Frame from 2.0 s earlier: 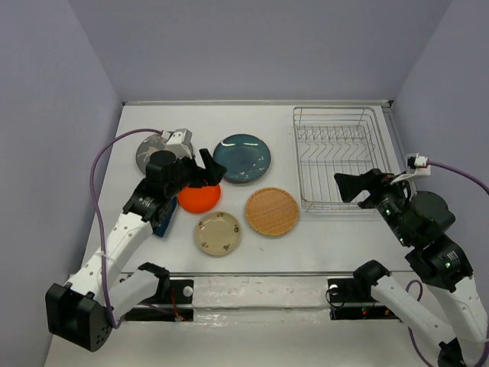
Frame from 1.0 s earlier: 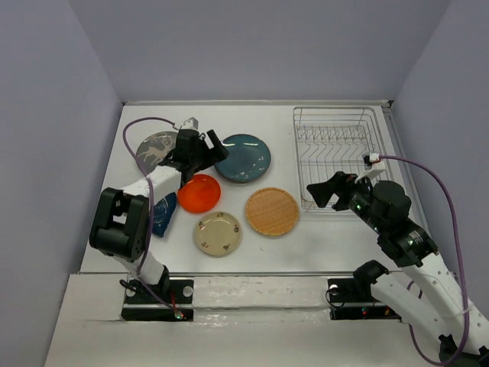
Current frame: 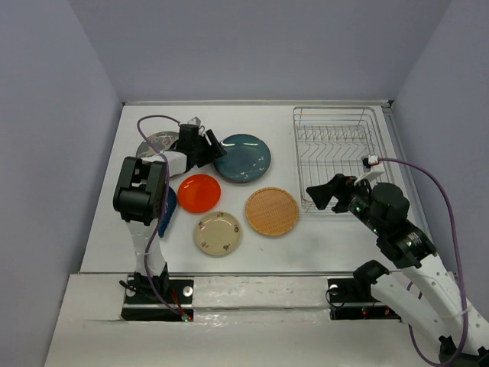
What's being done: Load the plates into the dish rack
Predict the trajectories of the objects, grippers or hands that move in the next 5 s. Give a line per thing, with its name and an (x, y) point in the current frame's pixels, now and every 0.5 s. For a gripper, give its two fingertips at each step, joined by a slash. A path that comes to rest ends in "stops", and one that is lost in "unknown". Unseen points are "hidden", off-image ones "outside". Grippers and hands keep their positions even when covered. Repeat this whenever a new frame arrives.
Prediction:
teal glazed plate: (241, 158) (242, 158) (245, 157) (242, 159) (239, 154) (240, 132) (257, 136) (276, 141) (295, 146) (349, 119) (393, 116)
robot's left gripper: (213, 159)/(226, 152) (218, 158)/(222, 155) (220, 156)/(222, 155) (219, 156)/(220, 155) (215, 152)/(216, 151) (211, 132)/(212, 131) (218, 144)/(219, 144) (224, 153)/(225, 153) (204, 154)/(219, 158) (211, 181)/(230, 191) (212, 183)/(231, 195)
robot's right gripper: (307, 188)/(326, 187) (306, 189)/(324, 189) (304, 190)/(322, 190) (293, 191)/(311, 190) (279, 181)/(297, 180) (271, 164)/(289, 165) (268, 154)/(284, 154) (274, 160)/(276, 160) (309, 150)/(309, 150) (379, 115)/(381, 116) (411, 119)/(412, 119)

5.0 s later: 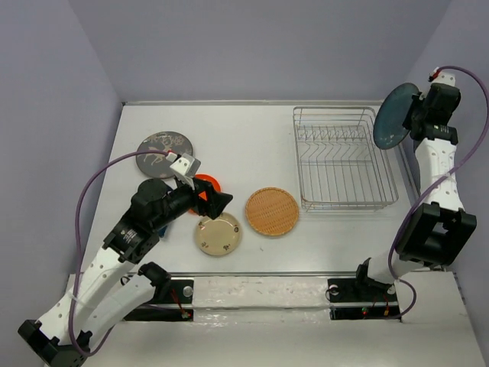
teal glazed plate: (396, 116) (383, 124) (377, 127) (371, 132) stops
orange plate: (199, 193) (199, 193) (199, 193) (199, 193) (199, 193) (199, 193) (199, 193) (198, 192) (213, 165) (345, 97) (357, 117)
robot's left gripper: (212, 183)/(231, 195) (211, 183)/(231, 195) (211, 183)/(231, 195) (211, 183)/(231, 194) (198, 178)/(221, 186) (170, 171)/(195, 171) (170, 169)/(195, 170) (173, 169)/(198, 171) (175, 170)/(200, 173) (182, 172)/(208, 179) (186, 174)/(211, 181)
robot's right gripper: (411, 117)/(413, 117) (399, 121)/(401, 121) (391, 124)/(393, 124) (377, 117)/(394, 117) (337, 95)/(356, 99) (235, 168)/(243, 167) (217, 192)/(228, 194) (212, 191)/(213, 191) (227, 161)/(227, 161) (364, 103)/(364, 103) (378, 123)/(378, 123)

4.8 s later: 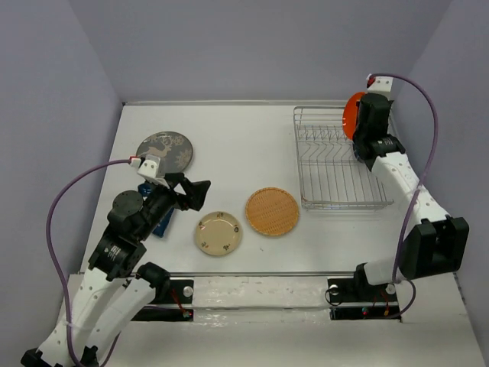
orange plate: (357, 117) hidden hidden hidden (358, 141) stops
woven wicker plate: (272, 211) (272, 211) (272, 211) (272, 211) (272, 211) (272, 211) (272, 211) (266, 205) (260, 197) (255, 182) (269, 159)
robot's left gripper: (185, 173)/(210, 180) (189, 175)/(213, 183) (191, 176)/(215, 185) (193, 176)/(217, 185) (213, 188)/(235, 195) (233, 200)/(252, 202) (243, 197)/(257, 199) (254, 202)/(255, 202) (246, 186)/(247, 186) (231, 170)/(232, 170) (222, 166)/(229, 168)
robot's right gripper: (377, 117)/(377, 117) (382, 121)/(382, 121) (383, 126)/(383, 126) (371, 133)/(382, 133) (333, 120)/(354, 124) (305, 156)/(322, 157) (299, 171)/(313, 170) (296, 172)/(310, 171) (284, 180)/(300, 177) (274, 181)/(288, 176) (271, 176)/(271, 176)

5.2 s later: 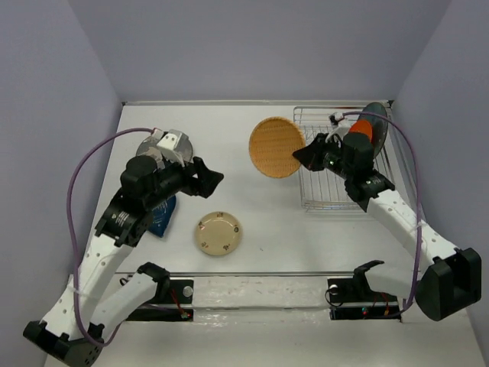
woven wicker plate: (277, 147) (355, 114) (364, 118) (358, 129) (354, 138) stops
cream patterned plate: (218, 233) (218, 233) (218, 233) (218, 233) (218, 233) (218, 233) (218, 233) (241, 198) (289, 128) hidden (343, 140)
robot's left gripper: (202, 167)/(223, 174) (203, 186)/(223, 195) (203, 186)/(223, 196) (202, 185)/(223, 195) (201, 185)/(222, 194) (188, 180)/(212, 186) (179, 178)/(203, 180) (181, 178)/(205, 181) (191, 180)/(214, 187) (199, 184)/(221, 195) (199, 184)/(221, 196)
robot's right gripper: (294, 153)/(295, 153) (380, 115)/(381, 115) (373, 124)/(374, 124) (366, 129)/(367, 129) (355, 129)/(380, 134) (266, 165)/(279, 163) (232, 222)/(244, 218) (233, 222)/(233, 222) (323, 120)/(323, 120) (372, 124)/(372, 124) (361, 133)/(361, 133)

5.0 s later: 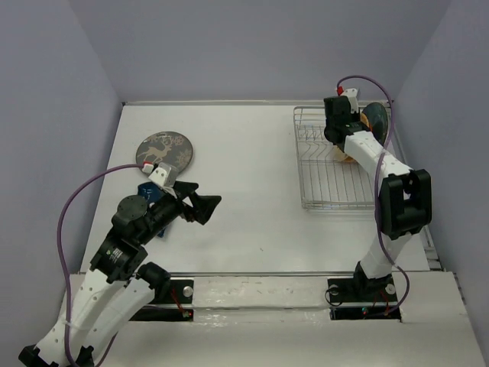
dark blue leaf-shaped plate: (156, 209) (156, 209) (156, 209) (156, 209) (156, 209) (168, 216) hidden hidden (336, 126) (340, 132) (335, 138)
robot's left gripper: (199, 184)/(221, 196) (198, 183)/(220, 193) (158, 178)/(185, 178) (154, 177)/(181, 175) (156, 177)/(183, 175) (154, 178)/(181, 176) (153, 179)/(179, 180) (163, 181)/(188, 186) (164, 182)/(189, 187) (165, 182)/(191, 187) (168, 181)/(193, 186)
robot's right gripper: (362, 133)/(362, 133) (337, 125)/(356, 127) (216, 187)/(227, 186) (171, 201)/(182, 201) (166, 199)/(172, 201) (186, 204)/(187, 204) (245, 152)/(246, 151) (359, 100)/(360, 100) (351, 104)/(351, 104) (355, 111)/(356, 111) (348, 118)/(349, 118)

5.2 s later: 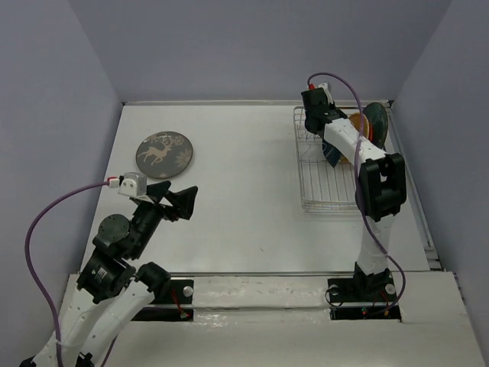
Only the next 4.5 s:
grey reindeer plate: (164, 154) (164, 154) (164, 154) (164, 154) (165, 154) (169, 156) (184, 162) (205, 167) (232, 170) (276, 148)
robot's left gripper: (171, 181)/(196, 186) (173, 180)/(199, 180) (168, 177)/(193, 169) (138, 181)/(150, 162) (144, 180)/(151, 162) (153, 167)/(153, 167) (167, 175)/(167, 175) (177, 178)/(177, 178) (197, 188)/(197, 188) (198, 178)/(206, 175)
robot's right gripper: (342, 126)/(343, 126) (328, 128)/(349, 125) (307, 123)/(333, 125) (260, 174)/(279, 169) (254, 189)/(270, 184) (250, 193)/(266, 188) (231, 191)/(247, 187) (231, 178)/(248, 176) (248, 164)/(249, 164) (293, 143)/(293, 143)

